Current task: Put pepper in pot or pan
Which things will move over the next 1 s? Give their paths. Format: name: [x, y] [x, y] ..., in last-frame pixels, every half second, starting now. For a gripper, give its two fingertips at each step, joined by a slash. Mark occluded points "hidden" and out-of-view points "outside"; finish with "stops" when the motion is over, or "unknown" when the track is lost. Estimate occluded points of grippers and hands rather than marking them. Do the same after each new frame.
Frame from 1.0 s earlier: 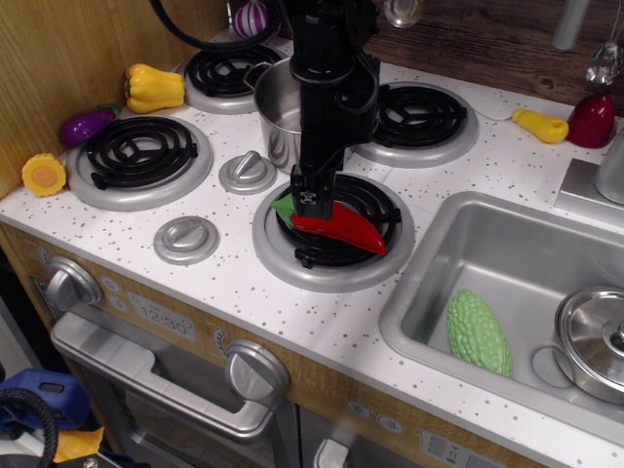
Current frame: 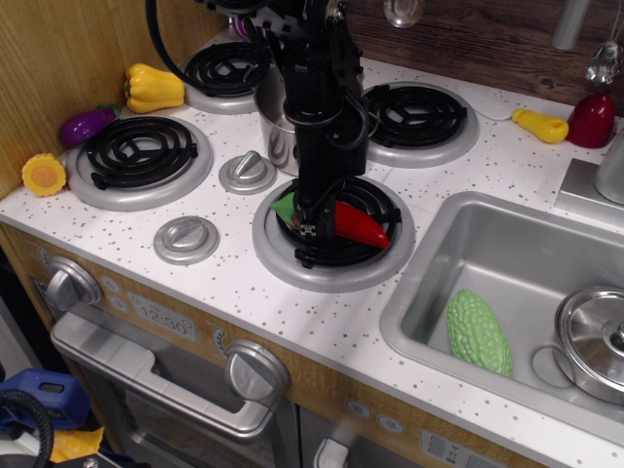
red chili pepper: [335, 220] [318, 198] [274, 84]
black robot gripper: [314, 239]/[327, 209] [296, 214]/[308, 186] [254, 99]/[268, 70]

